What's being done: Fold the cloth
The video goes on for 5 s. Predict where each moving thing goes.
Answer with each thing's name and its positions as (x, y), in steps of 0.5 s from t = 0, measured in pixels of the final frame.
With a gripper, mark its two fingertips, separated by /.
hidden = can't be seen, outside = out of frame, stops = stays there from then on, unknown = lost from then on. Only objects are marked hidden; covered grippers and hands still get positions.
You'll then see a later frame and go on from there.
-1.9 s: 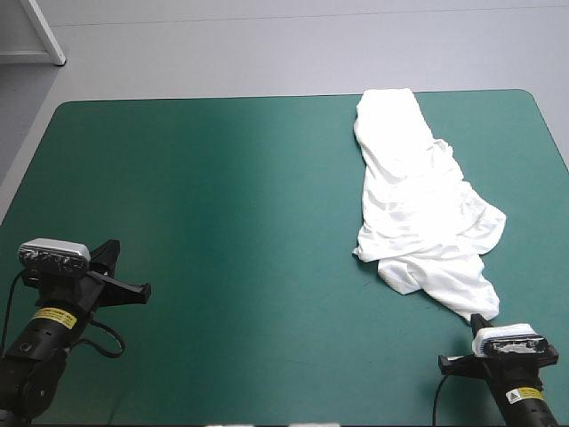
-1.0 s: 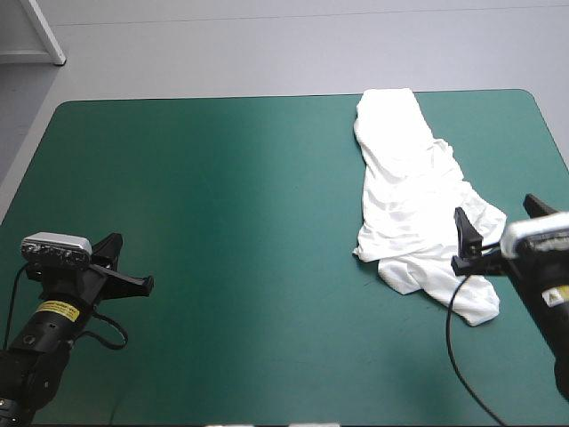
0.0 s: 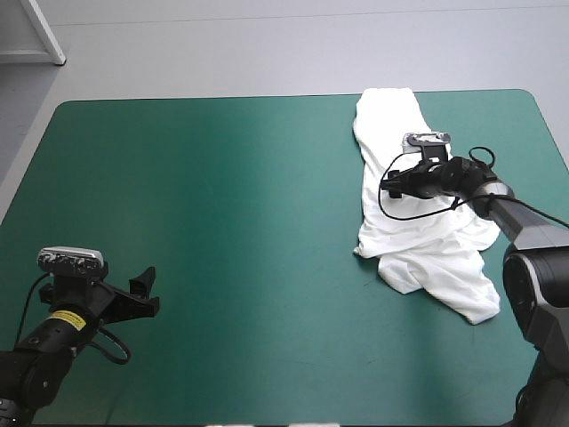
white t-shirt: (421, 210) (373, 208) (289, 259) (268, 275) (268, 278) (268, 278) (268, 278) (268, 278) (268, 278) (268, 278) (277, 206)
left gripper: (105, 263)/(152, 268) (100, 256)/(147, 261) (89, 244)/(136, 249) (86, 243)/(133, 250) (95, 245)/(139, 252) (135, 223)/(169, 225) (159, 197)/(187, 196) (162, 205)/(187, 203) (176, 206)/(182, 205) (178, 206)/(181, 206) (90, 151)/(94, 152)
right gripper: (394, 193)/(419, 196) (341, 204)/(349, 203) (252, 279)/(256, 278) (228, 295)/(234, 292) (291, 249)/(320, 234) (373, 261)/(408, 250) (406, 290)/(444, 281) (398, 270)/(435, 262) (374, 252)/(405, 247) (364, 244)/(372, 242) (458, 173)/(463, 172)

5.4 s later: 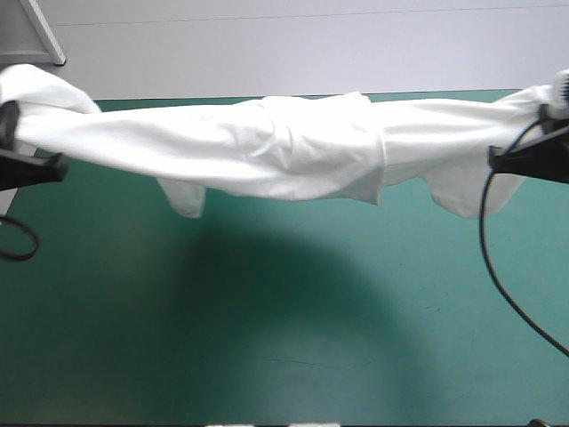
white t-shirt: (284, 142) (271, 248) (250, 275) (247, 274) (247, 273) (247, 272) (247, 272) (247, 272) (245, 270) (242, 268) (239, 265)
left gripper: (11, 103)/(16, 104) outside (98, 182)/(102, 183) (132, 174)/(137, 175) (148, 164)/(164, 166) (131, 198)/(161, 199) (122, 278)/(152, 276) (135, 287)/(163, 286) (142, 282)/(164, 282) (145, 276)/(159, 276) (148, 270)/(154, 270)
right gripper: (543, 110)/(549, 109) (545, 140)/(552, 137) (446, 156)/(452, 154) (372, 167)/(378, 165) (352, 159)/(372, 155) (365, 170)/(398, 164) (392, 216)/(423, 210) (392, 230)/(423, 225) (389, 228)/(414, 223) (387, 220)/(403, 217) (384, 212)/(391, 210)

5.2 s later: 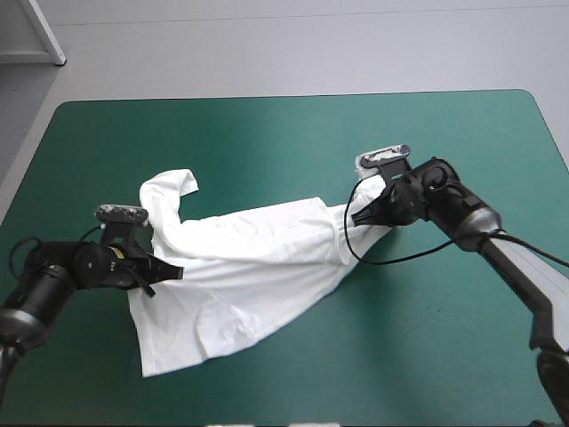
white t-shirt: (238, 264) (261, 185) (252, 163) (249, 181) (238, 211) (233, 224) (235, 224) stops
left gripper: (148, 268)/(153, 269) (73, 170)/(78, 171) (10, 122)/(16, 123) (34, 124)/(40, 125) (116, 152)/(121, 153) (164, 165)/(168, 165) (153, 158)/(183, 154) (119, 171)/(149, 169) (109, 204)/(138, 201) (120, 253)/(147, 250) (132, 303)/(156, 299)
right gripper: (383, 209)/(388, 208) (447, 121)/(453, 119) (499, 92)/(506, 91) (470, 111)/(476, 109) (396, 134)/(401, 133) (352, 148)/(356, 147) (335, 153)/(364, 147) (366, 168)/(396, 163) (379, 182)/(409, 176) (377, 193)/(407, 188) (375, 205)/(404, 199)

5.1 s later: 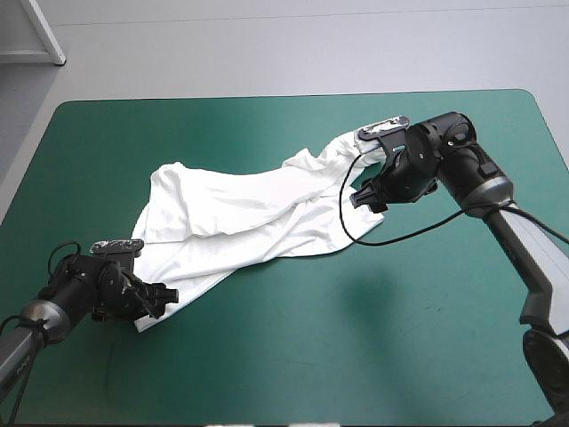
white t-shirt: (238, 222) (238, 222) (238, 223) (250, 193) (267, 157) (280, 137) (276, 156) (279, 109) (274, 126) (284, 187) (287, 241)
left gripper: (133, 308)/(157, 304) (142, 304)/(152, 303) (142, 302)/(147, 302) (96, 223)/(101, 224) outside outside outside outside (145, 98)/(149, 99) (145, 238)/(149, 239) (126, 347)/(145, 348)
right gripper: (375, 206)/(404, 200) (368, 215)/(388, 209) (367, 209)/(377, 207) (398, 139)/(403, 138) outside outside outside outside (394, 87)/(398, 86) (431, 228)/(435, 227) (448, 333)/(468, 329)

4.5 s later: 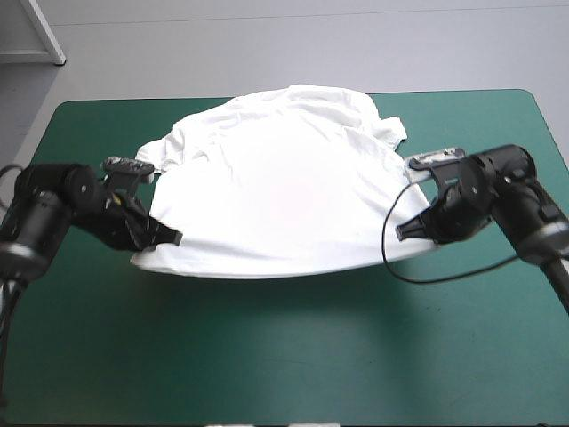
white t-shirt: (284, 191) (288, 244) (290, 262) (290, 262) (290, 262) (290, 262) (290, 262) (290, 262) (290, 262) (286, 211) (283, 157)
left gripper: (145, 249)/(149, 250) (126, 352)/(146, 354) (132, 341)/(161, 343) (145, 275)/(172, 277) (154, 221)/(181, 223) (152, 213)/(178, 214) (165, 208)/(170, 208) (166, 206)/(170, 206) (166, 206)/(170, 206) (133, 141)/(137, 141) (98, 72)/(103, 72)
right gripper: (434, 239)/(438, 238) (448, 338)/(469, 334) (444, 351)/(476, 345) (439, 331)/(471, 325) (432, 305)/(463, 300) (412, 258)/(442, 252) (402, 201)/(429, 197) (388, 196)/(411, 193) (389, 195)/(393, 194) (412, 135)/(417, 134) (437, 72)/(442, 70)

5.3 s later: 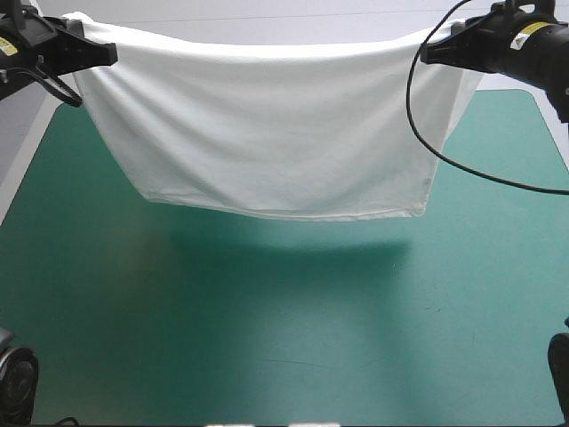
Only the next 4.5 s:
white t-shirt: (280, 120) (279, 116) (278, 113) (285, 174) (292, 232) (292, 250) stops
left gripper: (74, 24)/(79, 25) (105, 51)/(110, 52) (136, 80)/(140, 81) (151, 201)/(156, 202) (141, 290)/(147, 291) (139, 313)/(166, 317) (122, 276)/(151, 276) (127, 265)/(153, 264) (142, 271)/(161, 271) (156, 272)/(160, 272)
right gripper: (453, 28)/(459, 27) (434, 50)/(439, 49) (414, 74)/(419, 73) (416, 188)/(421, 188) (431, 282)/(437, 281) (411, 292)/(441, 289) (423, 266)/(454, 262) (431, 256)/(461, 252) stops

